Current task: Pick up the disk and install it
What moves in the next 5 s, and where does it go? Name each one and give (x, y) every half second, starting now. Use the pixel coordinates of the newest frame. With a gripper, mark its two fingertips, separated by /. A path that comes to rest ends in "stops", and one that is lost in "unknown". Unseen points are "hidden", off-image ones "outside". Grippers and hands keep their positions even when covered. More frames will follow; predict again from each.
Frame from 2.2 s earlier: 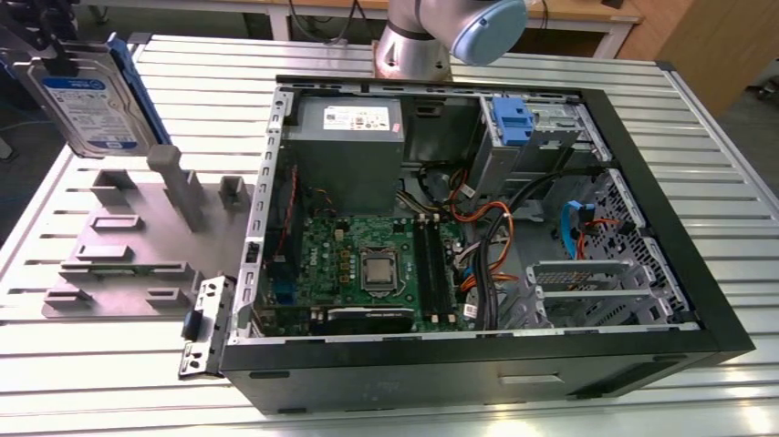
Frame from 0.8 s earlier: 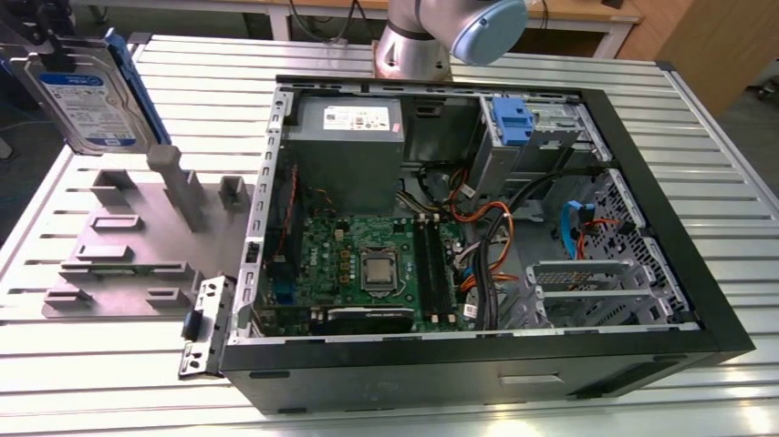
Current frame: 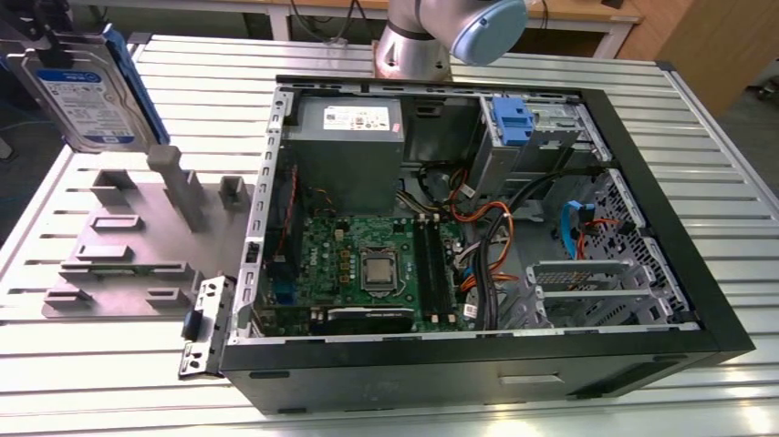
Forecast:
hard disk in blue caddy: (89, 95) (87, 93) (85, 91) (84, 89) (84, 87) (82, 85) (81, 83) (80, 82) stops
black robot gripper: (57, 66)/(65, 56) (55, 63)/(63, 53) (54, 61)/(61, 51) (52, 58)/(60, 49) (51, 57)/(58, 47) (50, 54)/(57, 44) (48, 52)/(56, 42) (47, 50)/(54, 40) stops

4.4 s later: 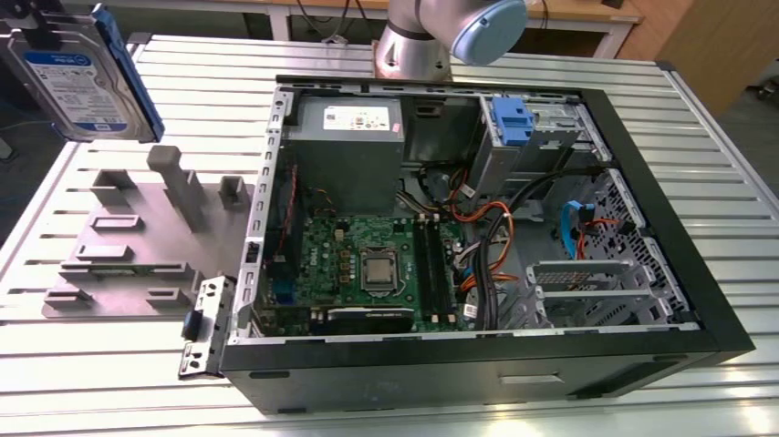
hard disk in blue caddy: (78, 80) (77, 78) (76, 76) (74, 74) (74, 73) (73, 72) (72, 71) (71, 69) (69, 66) (67, 63) (66, 60)
black robot gripper: (45, 47)/(52, 38) (44, 45)/(51, 36) (43, 44)/(50, 34) (42, 42)/(49, 32) (40, 40)/(48, 30) (39, 38)/(47, 28) (38, 36)/(45, 26) (36, 33)/(44, 23) (34, 29)/(41, 20) (32, 26)/(39, 16) (29, 23)/(37, 13)

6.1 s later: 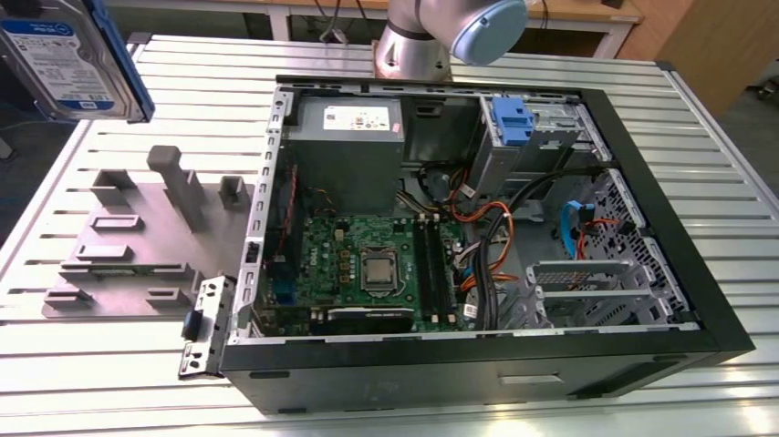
hard disk in blue caddy: (62, 53) (60, 50) (59, 47) (58, 46) (58, 45) (56, 43) (54, 39) (54, 38) (54, 38) (52, 35) (50, 31)

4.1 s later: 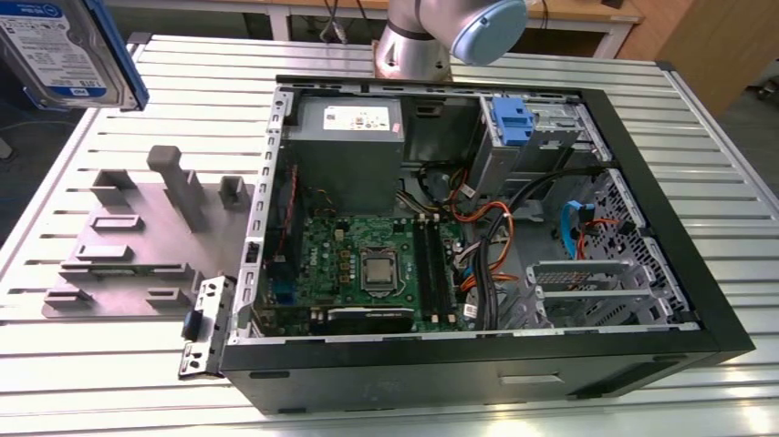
hard disk in blue caddy: (54, 38) (51, 34) (49, 30) (47, 27) (44, 22) (41, 18) (39, 15) (39, 15) (38, 13) stops

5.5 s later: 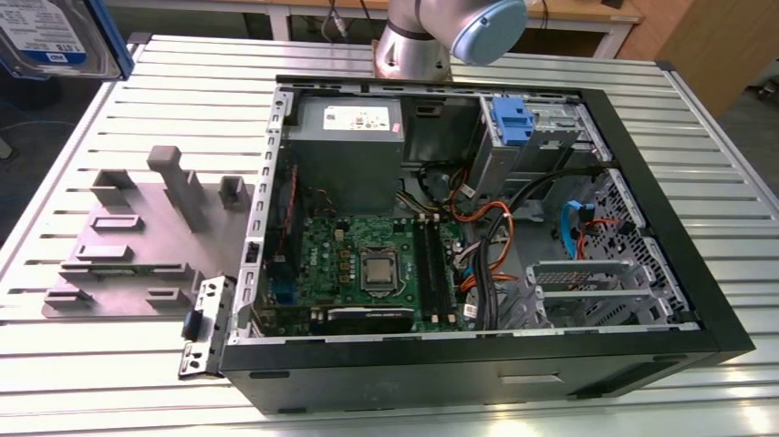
hard disk in blue caddy: (33, 5) (31, 3) (30, 1) (30, 1) (30, 1) (31, 1) (33, 1) (38, 1) (43, 1) (47, 1) (51, 1)

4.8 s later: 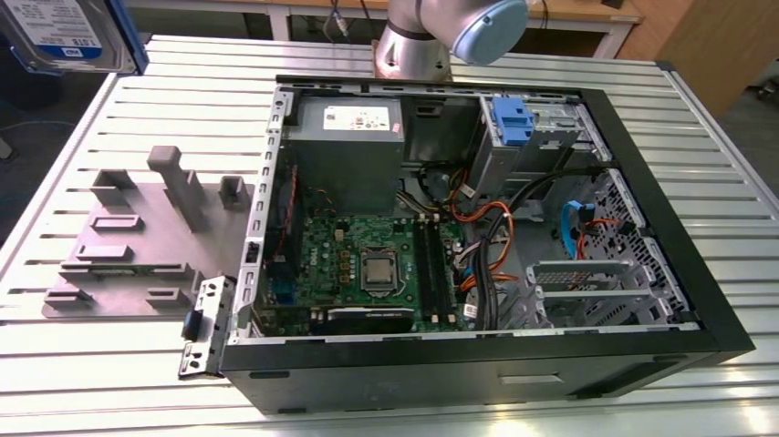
hard disk in blue caddy: (50, 1) (52, 1) (54, 1) (55, 1) (55, 1) (57, 1) (66, 1) (75, 1) (84, 2) (94, 2) (104, 2)

